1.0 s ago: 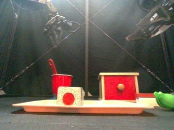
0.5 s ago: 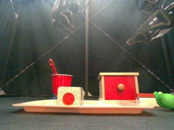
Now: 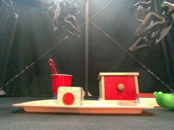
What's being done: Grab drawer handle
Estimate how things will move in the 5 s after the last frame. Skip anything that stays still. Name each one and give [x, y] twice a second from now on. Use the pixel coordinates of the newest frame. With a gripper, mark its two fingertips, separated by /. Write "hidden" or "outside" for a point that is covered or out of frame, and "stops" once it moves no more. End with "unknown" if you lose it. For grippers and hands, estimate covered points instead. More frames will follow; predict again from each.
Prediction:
robot's left gripper: [77, 35]/[79, 28] [79, 41]/[81, 34] [86, 49]/[88, 43] [85, 52]/[88, 46] [87, 53]/[90, 47] [95, 56]/[98, 52] [103, 63]/[104, 62] [102, 71]/[102, 71] stops
robot's right gripper: [136, 33]/[132, 47] [125, 38]/[132, 56] [122, 49]/[132, 64] [121, 43]/[132, 55] [126, 47]/[138, 56] [127, 57]/[140, 67] [123, 64]/[137, 71] [120, 68]/[136, 74] [118, 74]/[134, 79] [113, 80]/[129, 84] [114, 80]/[130, 84]

